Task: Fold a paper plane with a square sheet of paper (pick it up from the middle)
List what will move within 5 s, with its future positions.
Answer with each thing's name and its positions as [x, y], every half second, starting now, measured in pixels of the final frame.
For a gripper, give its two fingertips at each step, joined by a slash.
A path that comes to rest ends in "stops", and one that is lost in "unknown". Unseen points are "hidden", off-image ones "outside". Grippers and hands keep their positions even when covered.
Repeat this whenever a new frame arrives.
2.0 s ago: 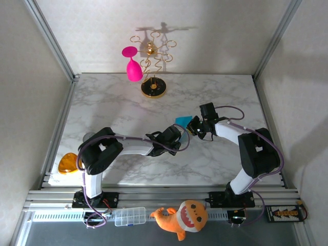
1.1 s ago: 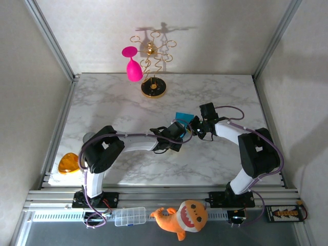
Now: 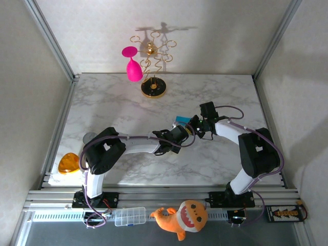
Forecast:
robot's right gripper: [186, 129]/[186, 130] [186, 129]/[187, 130] [186, 129]/[187, 131] [185, 123]/[192, 132] [186, 119]/[193, 127] [182, 124]/[186, 127] [173, 131]/[177, 133] stops

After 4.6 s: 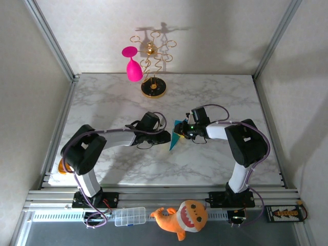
robot's left gripper: [167, 140]/[170, 139] [175, 140]/[176, 140] [176, 143]/[177, 143] [177, 145]/[178, 145] [177, 146]/[178, 146] [176, 147]/[177, 147] [174, 150]/[174, 150] [171, 148]/[172, 148] [173, 143]/[173, 143] stops

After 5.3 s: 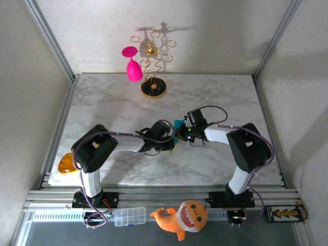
blue folded paper: [177, 131] [177, 131] [177, 131] [178, 131] [176, 132] [175, 133] [174, 134] [174, 134] [173, 134] [171, 132] [171, 132]
robot's left gripper: [173, 146]/[173, 146] [173, 146]/[173, 146] [173, 146]/[173, 146] [173, 146]/[173, 146] [174, 144]/[174, 144] [173, 141]/[173, 141] [173, 143]/[173, 143] [173, 142]/[173, 142] [171, 142]/[174, 142] [141, 123]/[153, 119] [121, 130]/[135, 123]
robot's right gripper: [175, 136]/[175, 136] [174, 139]/[174, 139] [174, 140]/[174, 140] [178, 134]/[178, 134] [178, 133]/[178, 133] [175, 136]/[175, 136] [178, 132]/[178, 132] [185, 122]/[186, 122] [190, 115]/[193, 116] [178, 124]/[188, 127] [167, 132]/[176, 133]

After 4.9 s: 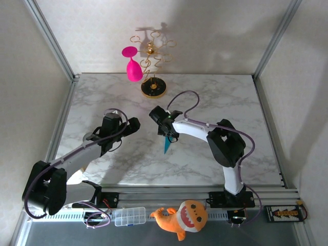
blue folded paper: [171, 132] [171, 132] [167, 127] [162, 128] [158, 129] [154, 131] [154, 132] [156, 133] stops
robot's left gripper: [122, 129]/[136, 122] [120, 130]/[135, 123] [118, 129]/[132, 122] [124, 131]/[132, 122] [138, 137]/[141, 133] [143, 136]/[145, 133] [145, 136]/[146, 134] [146, 136]/[148, 133] [148, 135]/[150, 132] [147, 131]/[150, 128] [153, 131]/[155, 130]
robot's right gripper: [164, 131]/[174, 132] [172, 131]/[176, 132] [171, 124]/[172, 124] [155, 121]/[155, 121] [156, 129]/[157, 129] [159, 128]/[159, 128] [159, 129]/[159, 129] [162, 131]/[163, 132] stops

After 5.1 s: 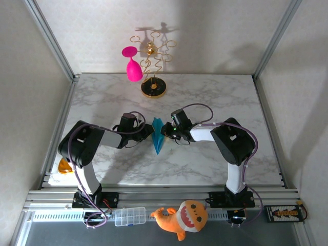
robot's left gripper: [153, 132]/[154, 130] [151, 130]/[151, 130] [148, 133]/[148, 133] [148, 133]/[148, 133] [149, 133]/[149, 133] [150, 133]/[150, 133] [150, 134]/[151, 133] stops
robot's right gripper: [162, 132]/[164, 133] [165, 130]/[165, 130] [167, 132]/[167, 132] [165, 129]/[167, 130] [165, 129]/[168, 131] [159, 128]/[165, 128] [154, 136]/[163, 136] [153, 138]/[162, 138] [151, 139]/[160, 139] [154, 139]/[161, 139] [157, 138]/[160, 138]

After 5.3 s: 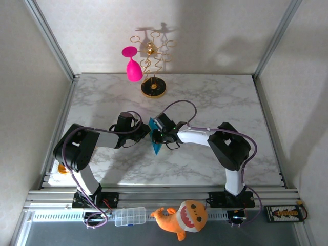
blue folded paper: [156, 134] [164, 129] [178, 114] [181, 102] [181, 104] [180, 103] [181, 103] stops
robot's left gripper: [151, 130]/[151, 130] [147, 130]/[150, 127] [127, 124]/[137, 116] [121, 125]/[134, 116] [122, 126]/[134, 117] [122, 127]/[135, 118] [123, 128]/[136, 119] [121, 122]/[134, 113] [97, 108]/[113, 99] [82, 128]/[100, 120] [89, 123]/[107, 119]
robot's right gripper: [155, 139]/[158, 139] [159, 139]/[160, 139] [182, 111]/[182, 111] [182, 108]/[183, 108] [181, 109]/[184, 109] [181, 109]/[185, 109] [181, 107]/[186, 108] [182, 102]/[188, 103] [210, 86]/[229, 93] [232, 119]/[250, 126] [224, 118]/[242, 121]

